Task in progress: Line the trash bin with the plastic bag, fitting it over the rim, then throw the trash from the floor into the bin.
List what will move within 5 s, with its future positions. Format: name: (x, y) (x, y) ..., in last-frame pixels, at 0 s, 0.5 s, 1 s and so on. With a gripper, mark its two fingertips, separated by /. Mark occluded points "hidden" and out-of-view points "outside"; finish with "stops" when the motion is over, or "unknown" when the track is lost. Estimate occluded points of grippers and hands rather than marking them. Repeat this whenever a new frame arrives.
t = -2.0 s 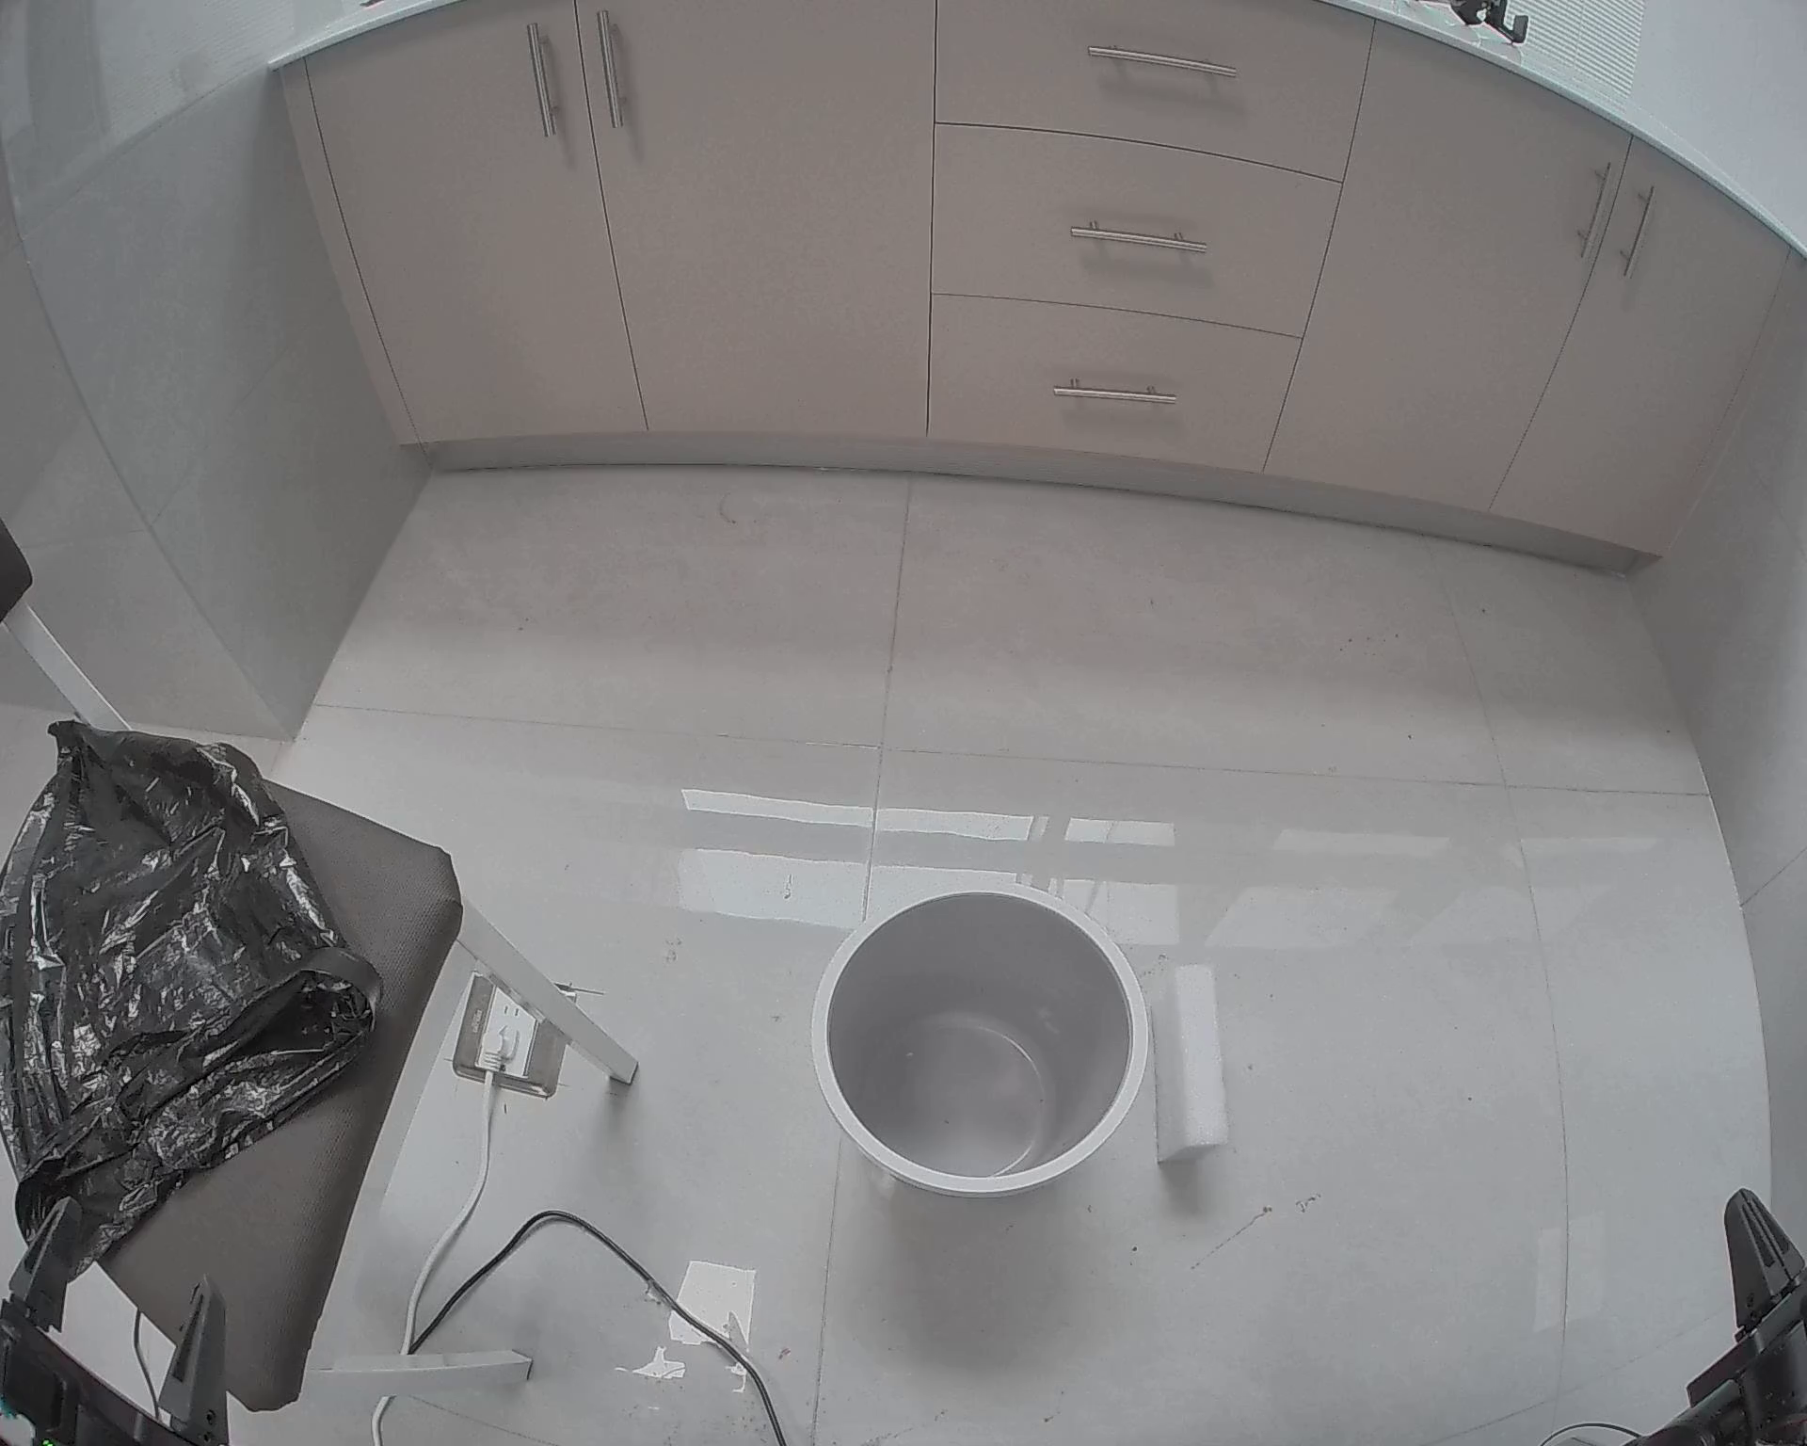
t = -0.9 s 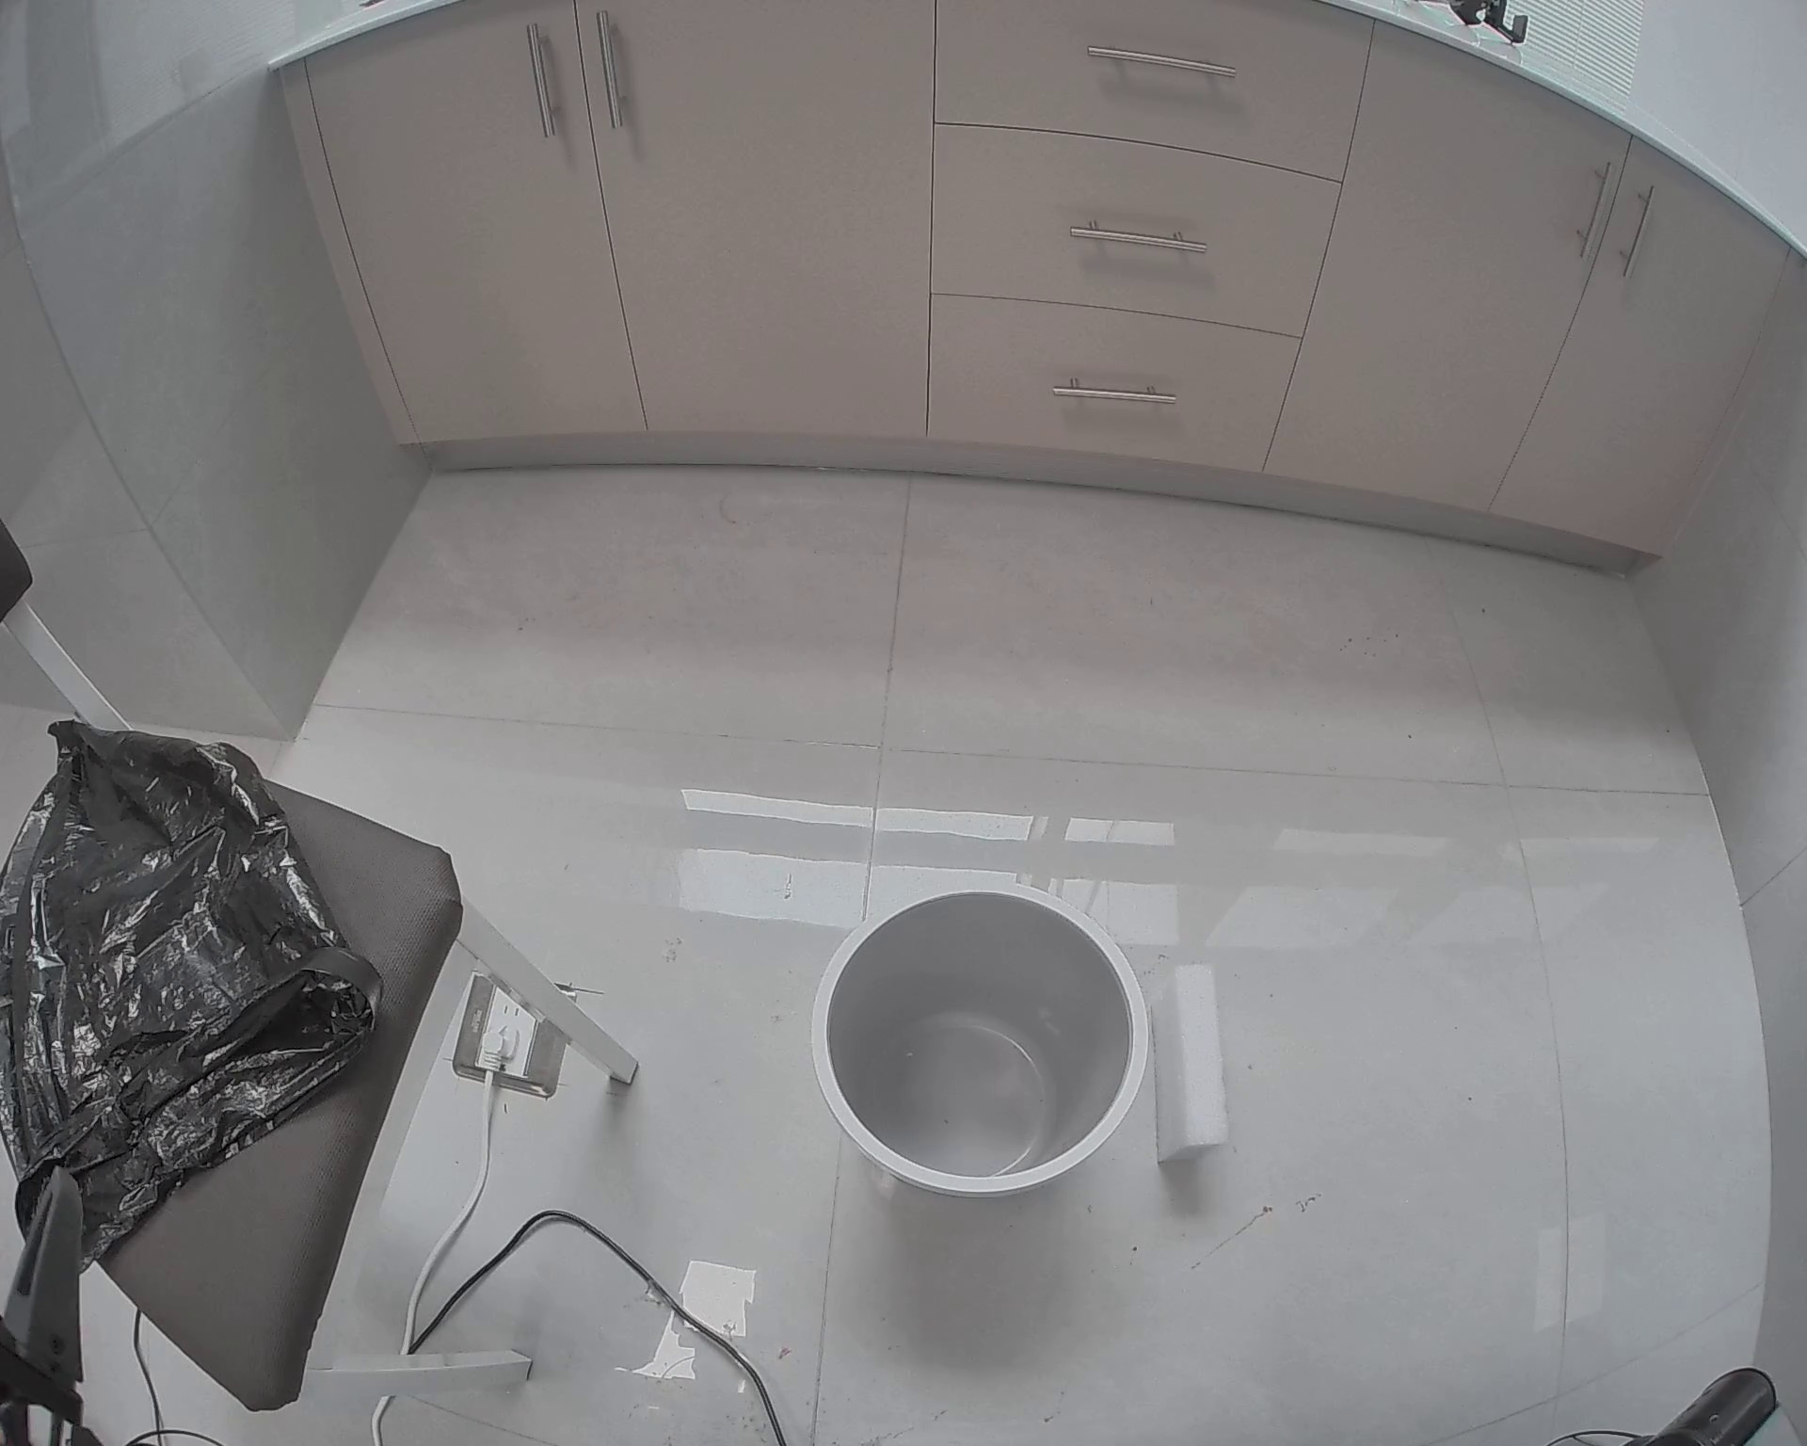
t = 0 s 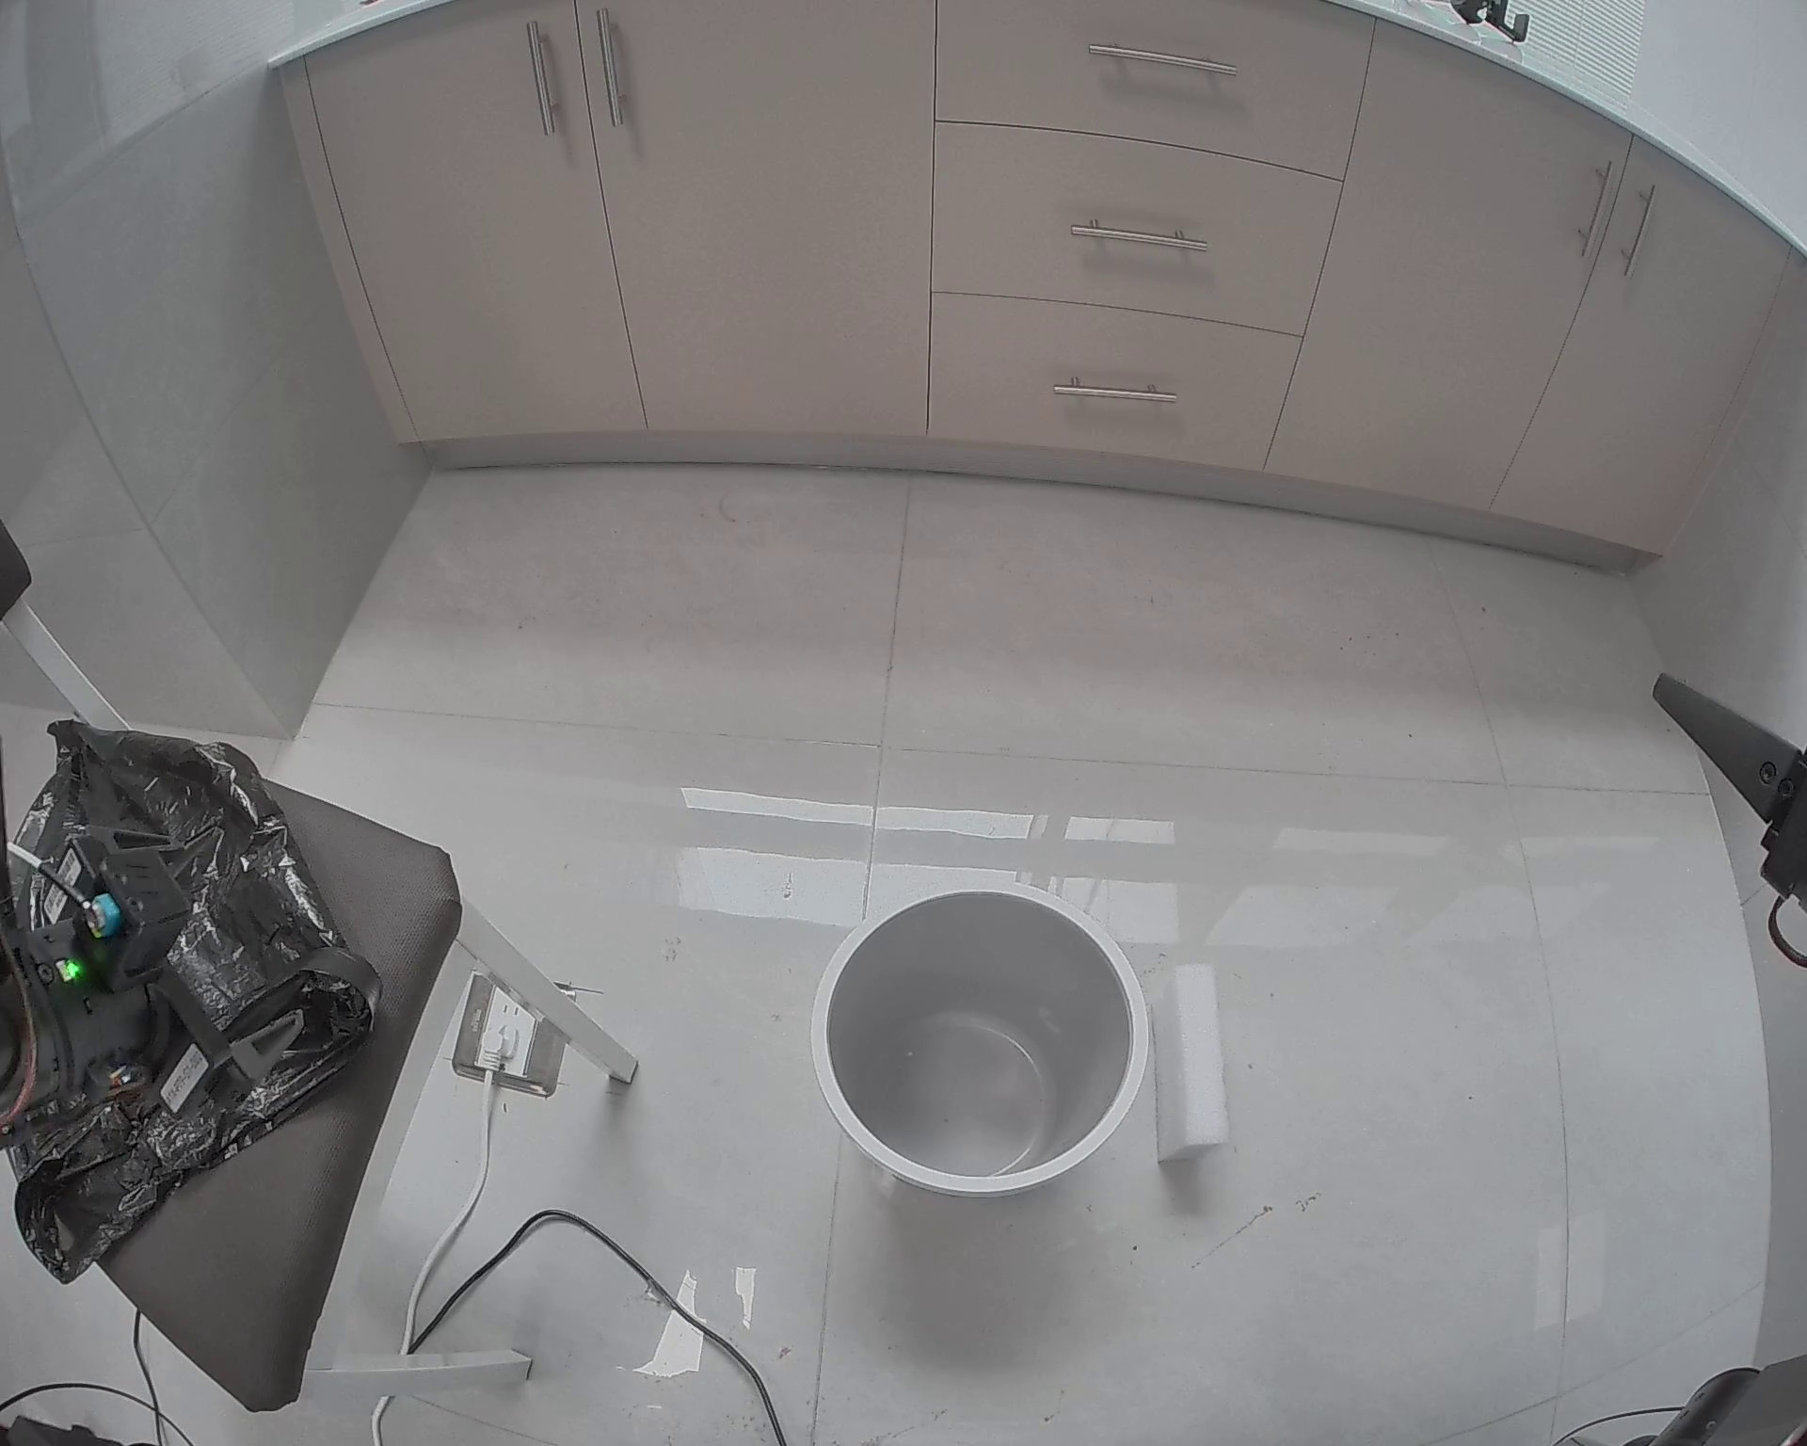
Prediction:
black plastic bag: (169, 977) (169, 977) (169, 977) (187, 939) (205, 900) (334, 809) (530, 729) (674, 671) (748, 632) (822, 594) (851, 568)
robot's left gripper: (179, 864)/(290, 1023) (199, 874)/(300, 1016) (226, 859)/(325, 992) (270, 894)/(275, 900) (307, 673)/(314, 674) (373, 445)/(375, 438) (520, 334)/(519, 323) (641, 230)/(642, 219) (734, 208)/(738, 197) (811, 217)/(816, 206) (787, 220)/(792, 209)
robot's right gripper: (1664, 685)/(1666, 686) (1641, 698)/(1643, 700) (1640, 696)/(1642, 697) (1637, 705)/(1639, 706) (1624, 755)/(1626, 756) (1638, 776)/(1640, 776) (1432, 740)/(1447, 738) (1029, 970)/(1184, 880) (865, 1105)/(1060, 999) (698, 1058)/(913, 979) (717, 1044)/(925, 976)

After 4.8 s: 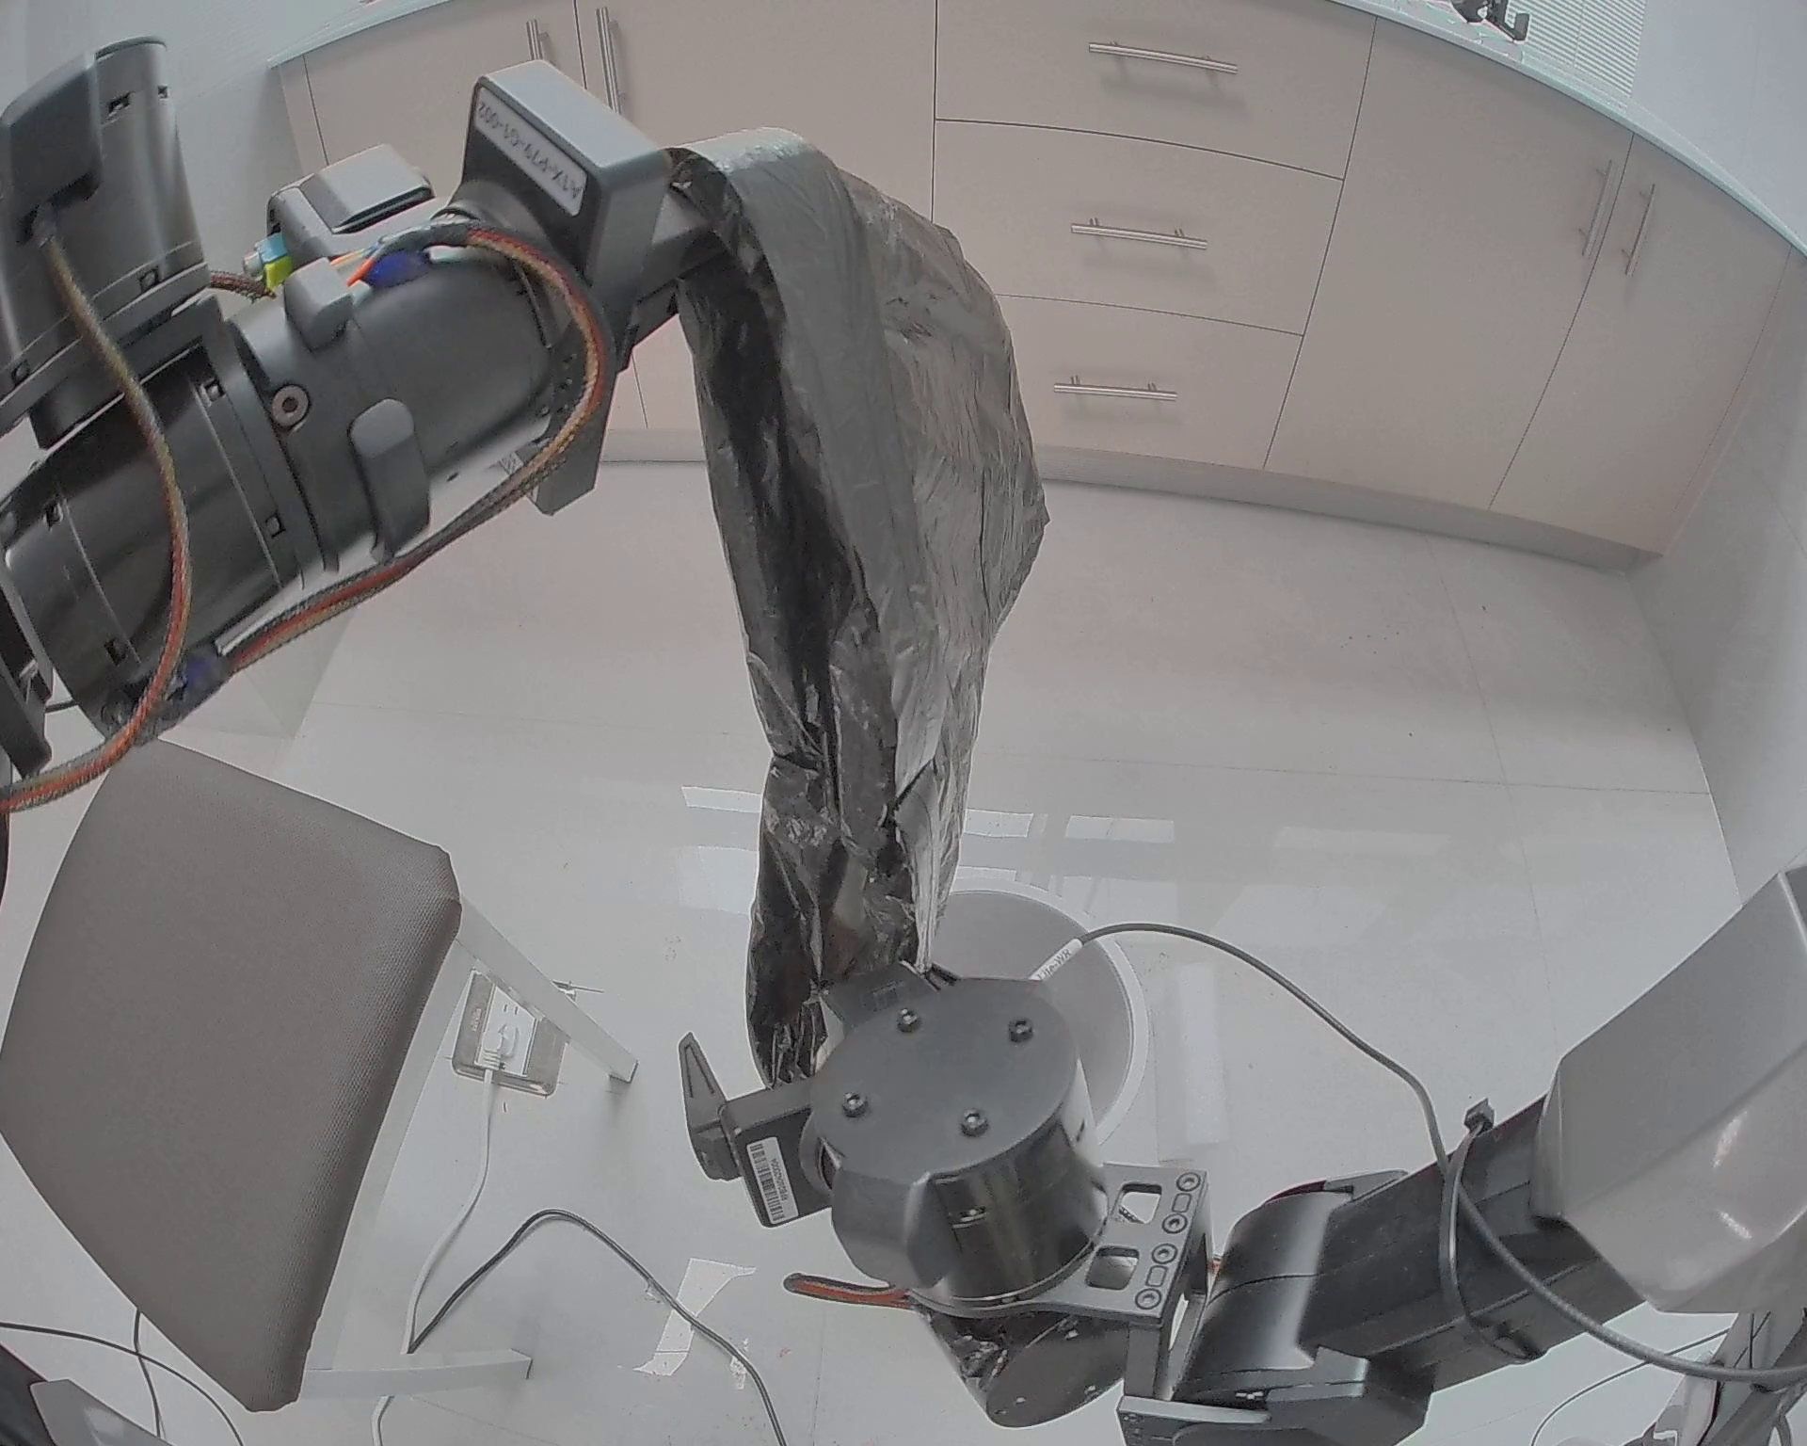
black plastic bag: (867, 570) (827, 565) (815, 572) (817, 563) (822, 551) (903, 650) (988, 895) (996, 941) (997, 968) (974, 930) (960, 921)
robot's left gripper: (794, 224)/(798, 213) (782, 221)/(786, 210) (777, 218)/(782, 207) (772, 213)/(776, 202) (766, 223)/(771, 211) (770, 354)/(775, 343) (826, 647)/(832, 640) (858, 791)/(864, 784) (863, 753)/(868, 748) (868, 731)/(873, 726) (858, 749)/(862, 745)
robot's right gripper: (704, 1037)/(914, 968) (748, 1026)/(956, 963) (783, 989)/(982, 932) (808, 1022)/(992, 966) (921, 983)/(929, 981) (1066, 972)/(1074, 969) (1148, 1154)/(1152, 1152) (1161, 1250)/(1165, 1248) (1100, 1155)/(1104, 1153) (1035, 1087)/(1039, 1087) (1009, 1038)/(1013, 1038)

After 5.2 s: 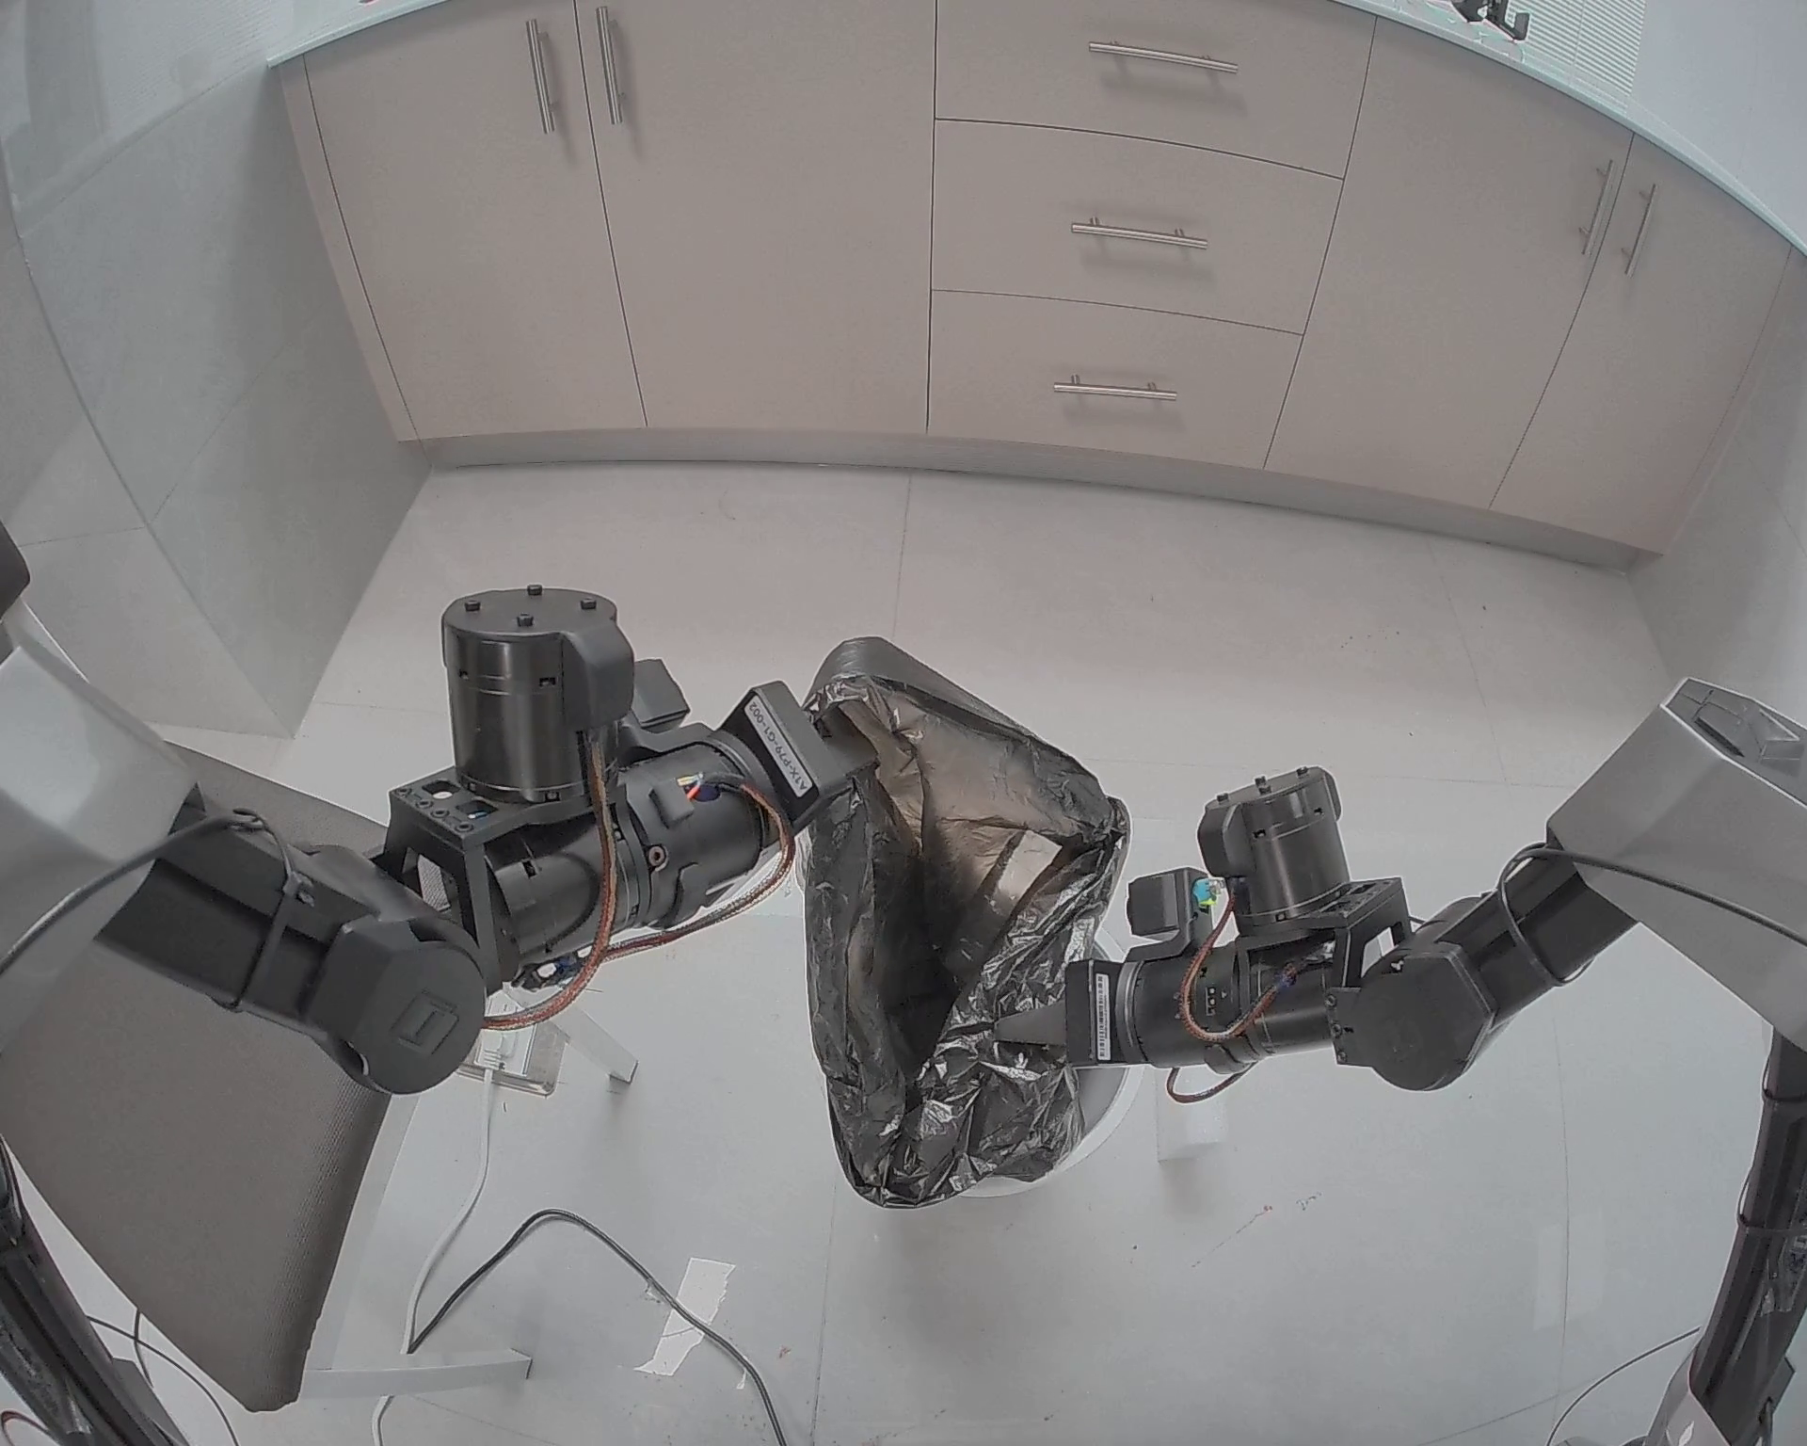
black plastic bag: (954, 918) (963, 937) (972, 959) (982, 984) (991, 1008) stops
robot's left gripper: (863, 766)/(868, 761) (883, 794)/(888, 790) (889, 845)/(894, 841) (883, 893)/(888, 889) (880, 902)/(885, 899) (882, 907)/(886, 903) (881, 908)/(885, 905) (882, 905)/(886, 902) (882, 905)/(886, 902) (882, 904)/(886, 900) (873, 920)/(878, 917)
robot's right gripper: (1007, 1030)/(1011, 1031) (1022, 1027)/(1026, 1028) (1030, 1059)/(1034, 1059) (1073, 1085)/(1077, 1084) (1114, 1094)/(1119, 1094) (1113, 1111)/(1143, 1106) (1088, 1064)/(1206, 1049) (1122, 998)/(1240, 991) (1136, 1016)/(1252, 1009) (1175, 1028)/(1291, 1017) (1142, 1001)/(1261, 989)

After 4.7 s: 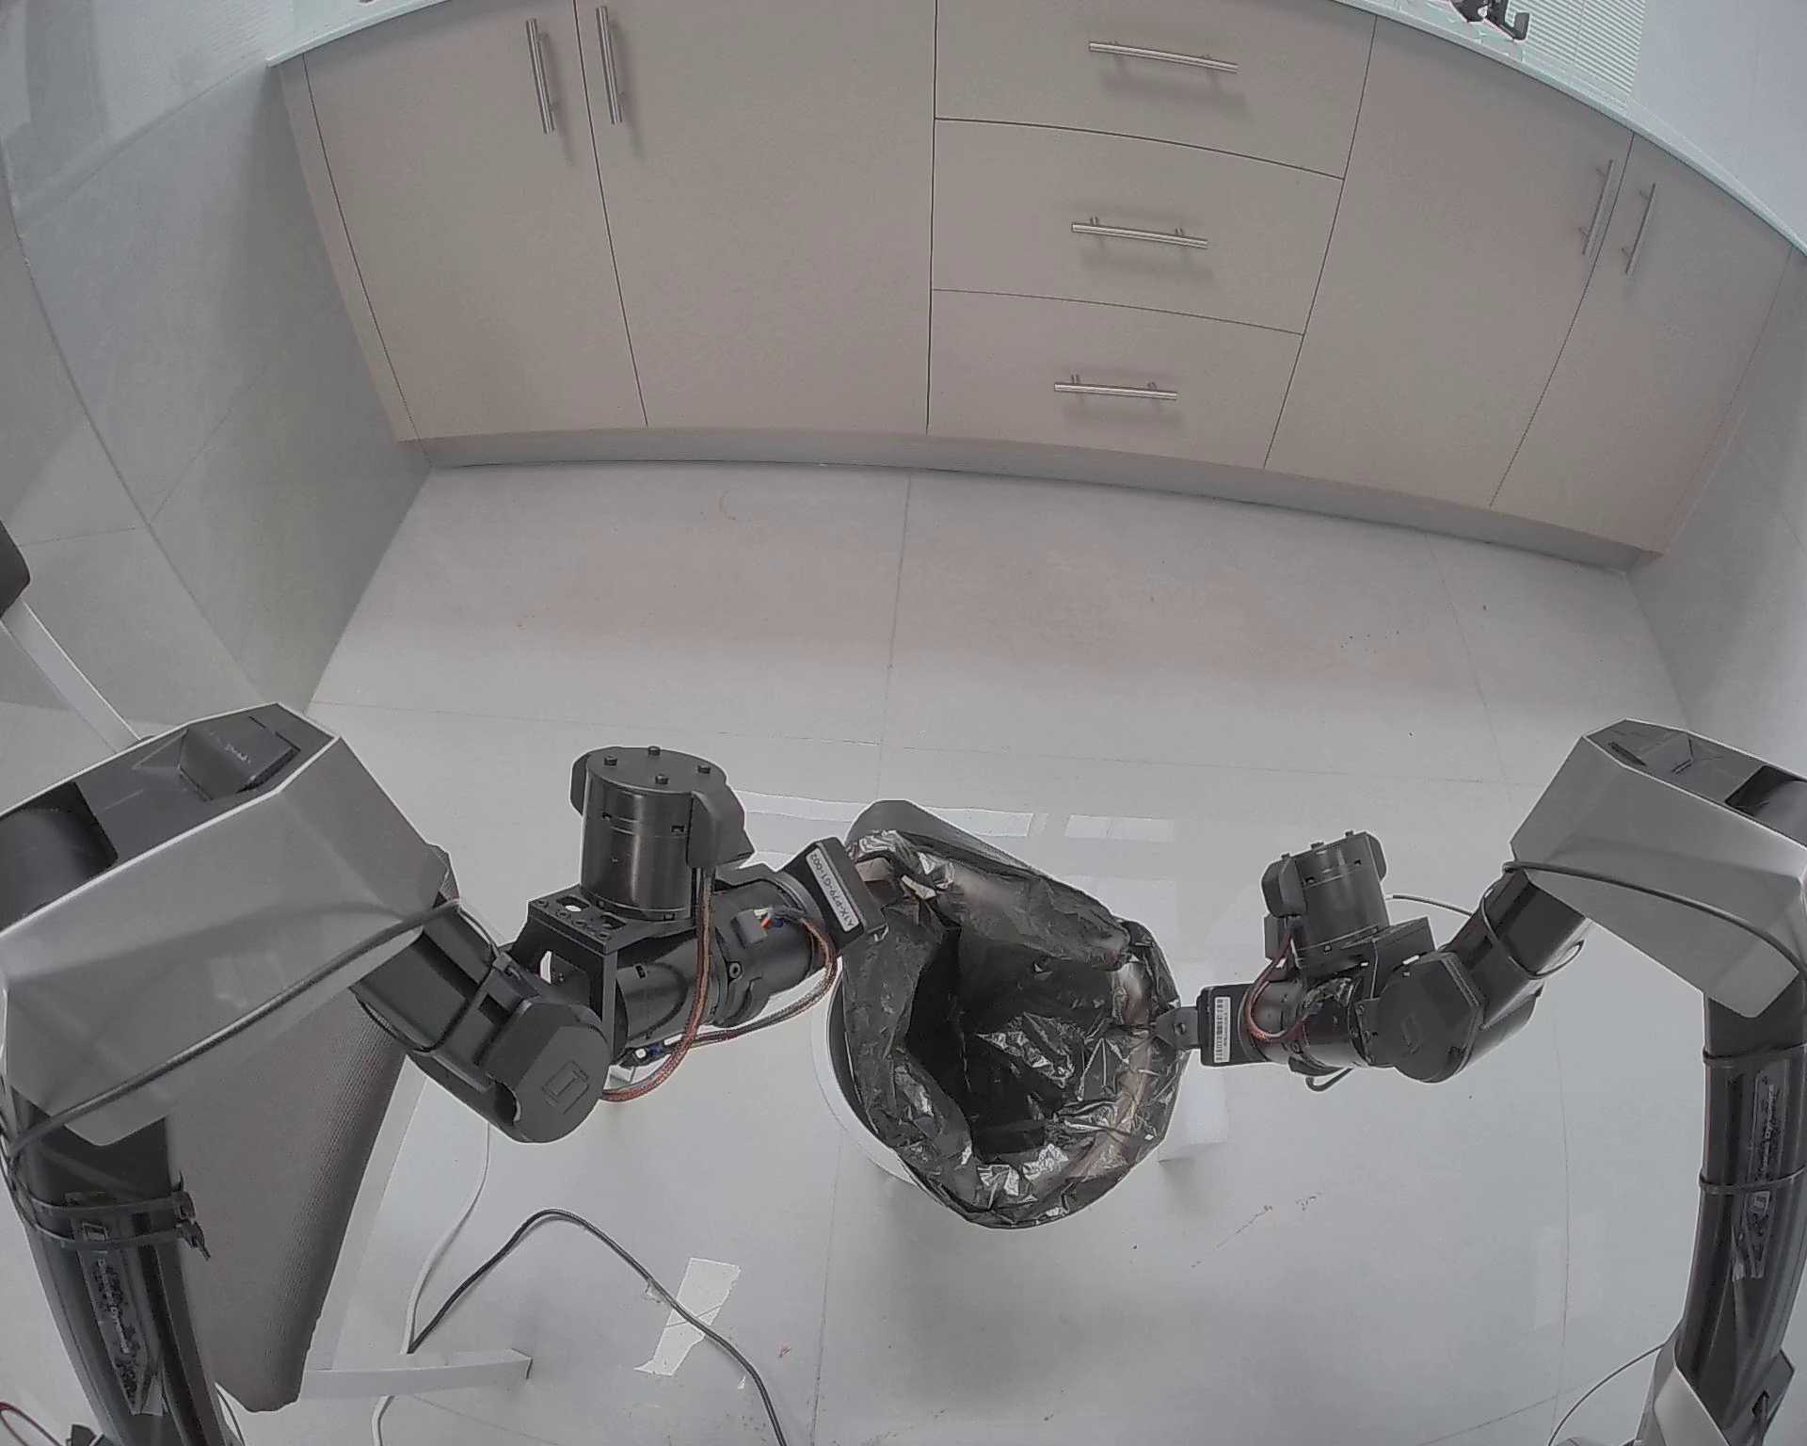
black plastic bag: (1002, 1014) (994, 1022) (985, 1031) (976, 1028) stops
robot's left gripper: (882, 905)/(887, 901) (863, 931)/(869, 928) (842, 962)/(848, 961) (807, 962)/(812, 962) (795, 951)/(800, 951) (793, 961)/(800, 961) (742, 937)/(863, 942) (715, 902)/(834, 909) (714, 927)/(830, 935) (703, 911)/(823, 908) (741, 945)/(865, 948)
robot's right gripper: (1170, 1026)/(1285, 1016) (1112, 963)/(1232, 951) (1073, 944)/(1193, 928) (1080, 906)/(1197, 894) (1073, 893)/(1188, 883) (1080, 890)/(1194, 882) (1079, 890)/(1193, 882) (1077, 887)/(1191, 879) (1078, 891)/(1192, 883) (1073, 885)/(1188, 877) (1056, 912)/(1172, 899)

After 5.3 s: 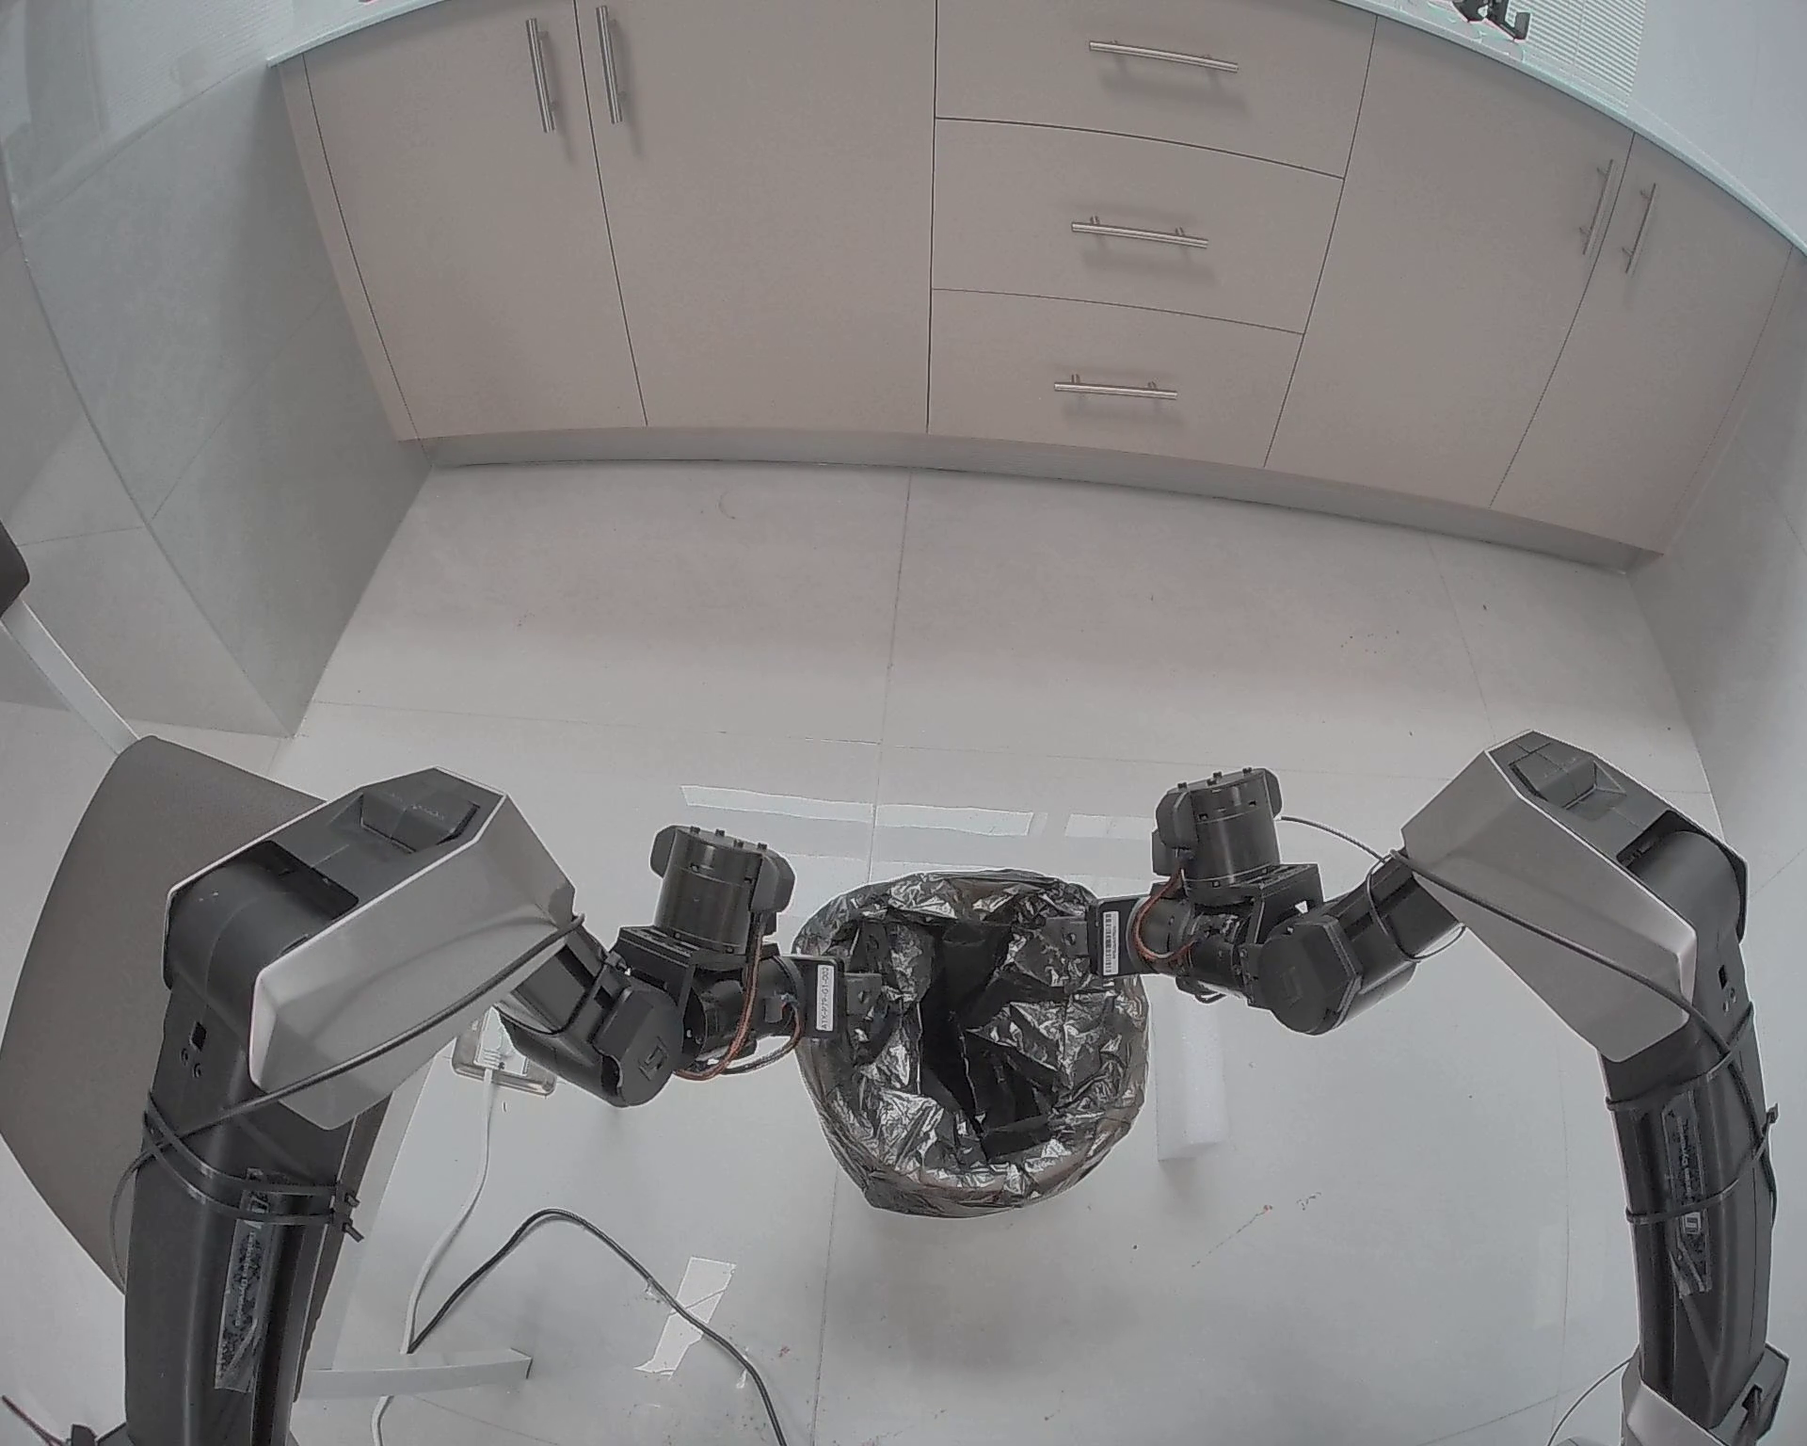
robot's left gripper: (748, 979)/(870, 989) (742, 998)/(861, 1018) (742, 1005)/(861, 1026) (741, 996)/(860, 1015) (740, 991)/(860, 1010) (746, 935)/(868, 951) (749, 928)/(872, 944) (754, 974)/(874, 994) (754, 992)/(873, 1011) stops
robot's right gripper: (1062, 925)/(1176, 912) (1068, 945)/(1180, 931) (1098, 949)/(1208, 934) (1058, 981)/(1172, 958) (1088, 1021)/(1201, 992) (1111, 1038)/(1223, 1010) (1085, 1020)/(1200, 992) (1043, 933)/(1162, 909) (1001, 899)/(1121, 872) (978, 858)/(1096, 834) (1004, 856)/(1117, 837)

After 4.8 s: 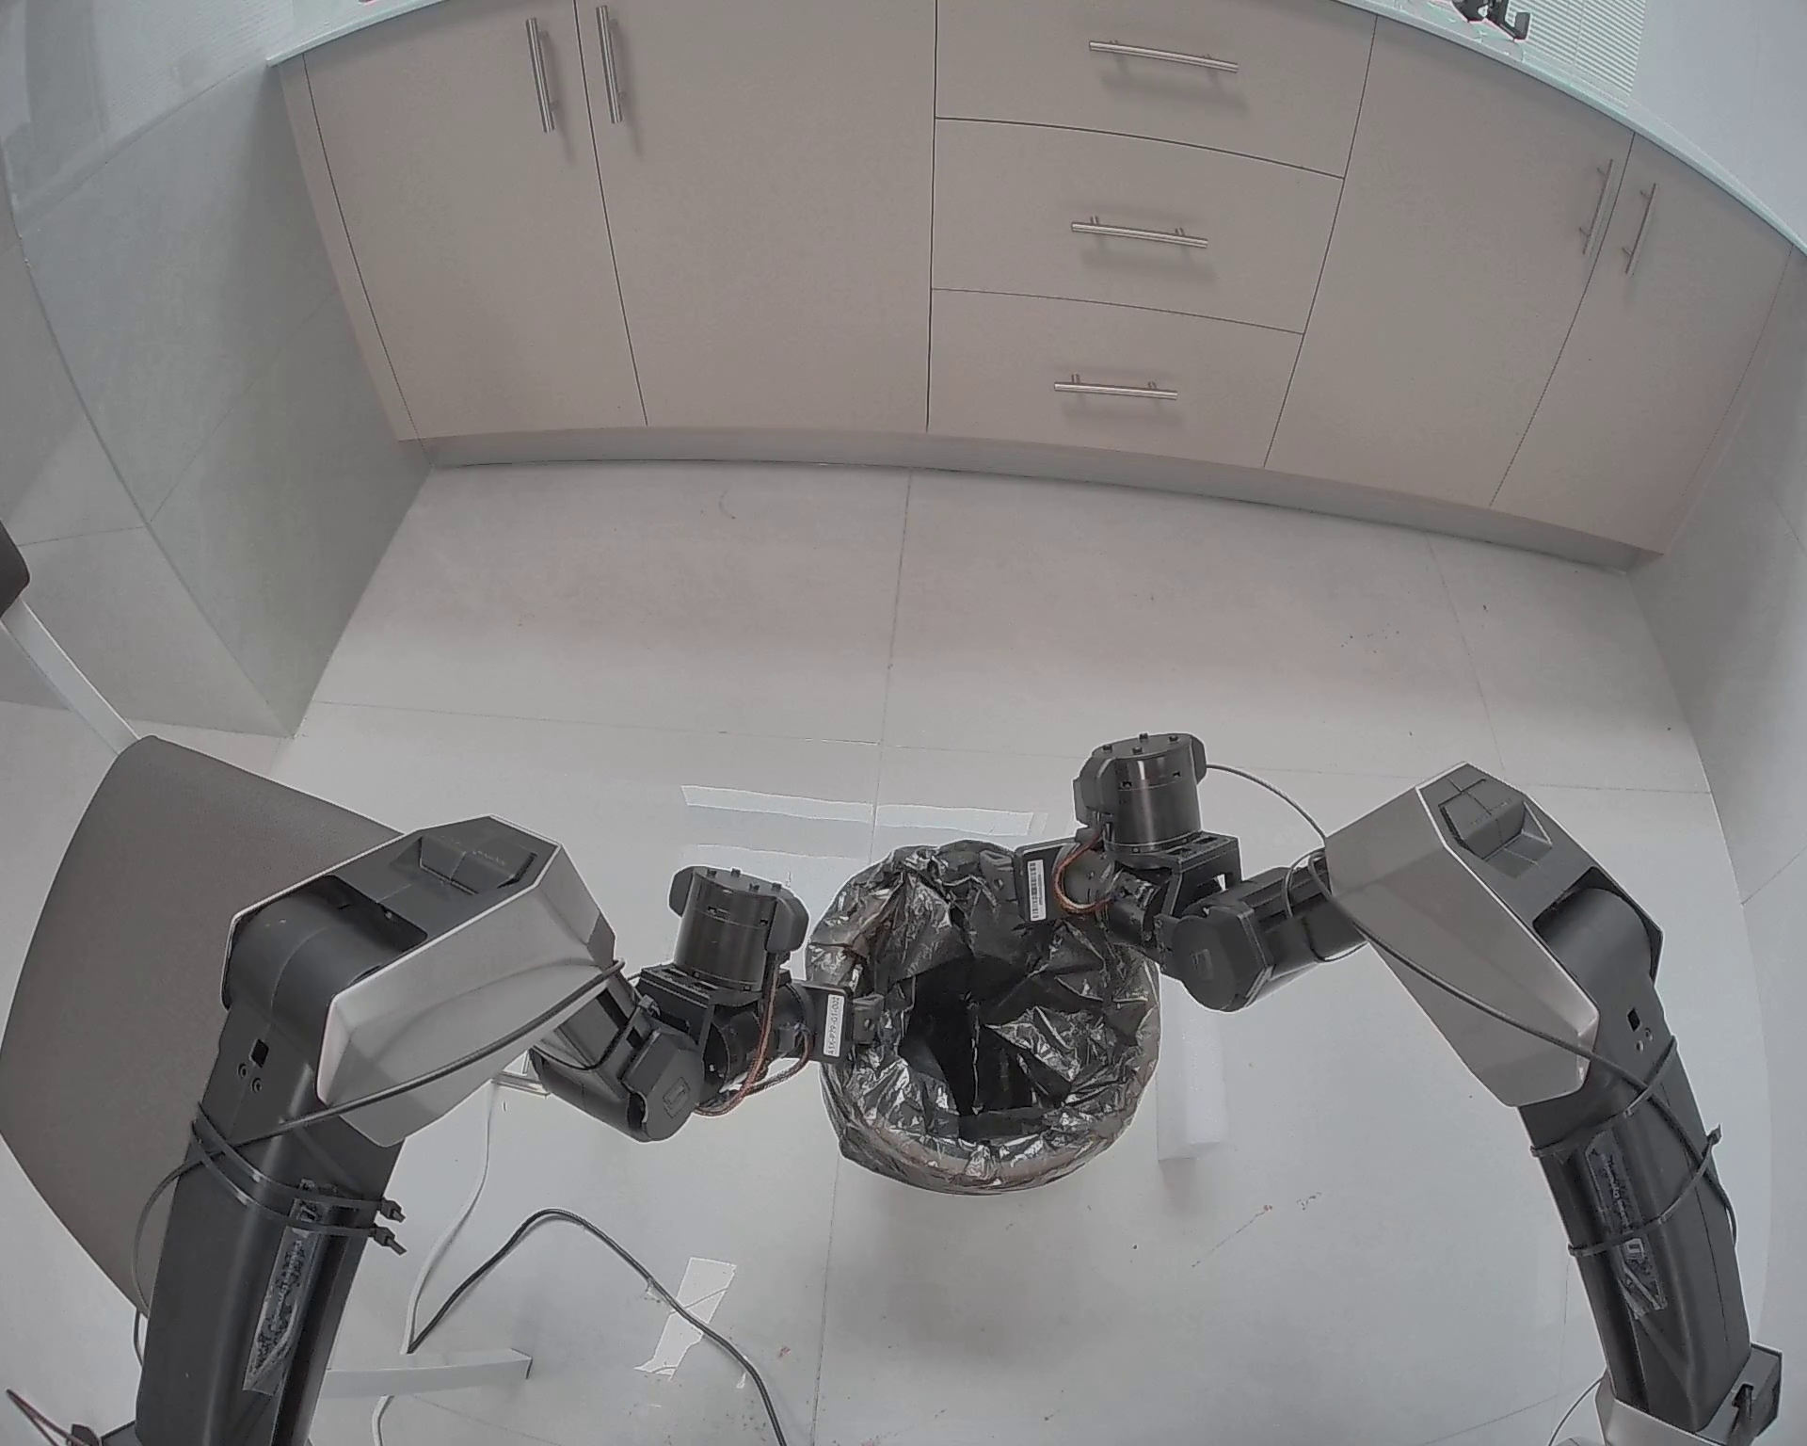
robot's left gripper: (754, 991)/(872, 1010) (752, 992)/(871, 1011) (751, 992)/(870, 1010) (755, 971)/(877, 985) (769, 947)/(893, 962) (776, 945)/(898, 960) (773, 955)/(892, 975) (778, 966)/(900, 986) (793, 935)/(930, 961) (630, 805)/(799, 829) (156, 799)/(305, 811)
robot's right gripper: (996, 858)/(1111, 837) (1030, 856)/(1141, 839) (1051, 850)/(1160, 836) (1030, 871)/(1148, 848) (984, 910)/(1105, 878) (999, 934)/(1114, 903) (1028, 937)/(1139, 908) (1025, 952)/(1138, 920) (1047, 924)/(1172, 885) (1149, 795)/(1286, 769) (1205, 709)/(1341, 698)

